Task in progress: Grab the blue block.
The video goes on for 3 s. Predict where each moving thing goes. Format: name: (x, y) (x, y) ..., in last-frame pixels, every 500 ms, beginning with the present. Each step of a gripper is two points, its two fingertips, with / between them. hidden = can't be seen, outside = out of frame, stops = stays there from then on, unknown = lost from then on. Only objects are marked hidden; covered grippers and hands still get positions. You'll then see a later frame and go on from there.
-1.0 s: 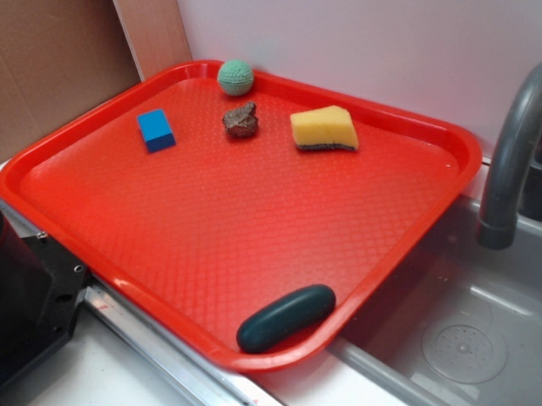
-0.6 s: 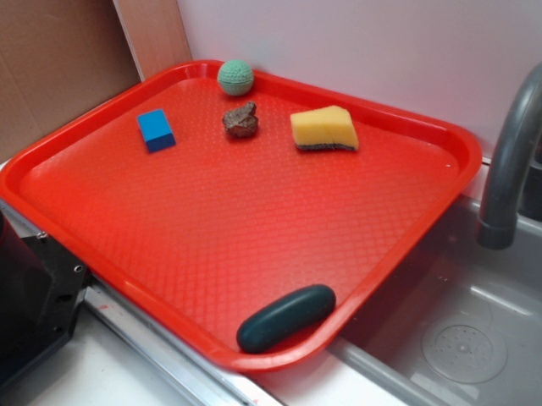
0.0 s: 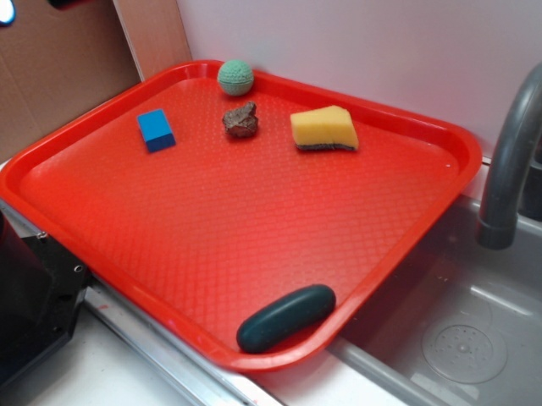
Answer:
blue block: (156, 130) (156, 130) (156, 130) (156, 130) (150, 112) (142, 88) (138, 74)
robot's right gripper: (21, 27)/(93, 4) (78, 82)/(144, 58) (111, 124)/(169, 106) (133, 149)/(186, 131) (140, 148)/(179, 134) (135, 116)/(179, 114) (126, 63)/(169, 72)

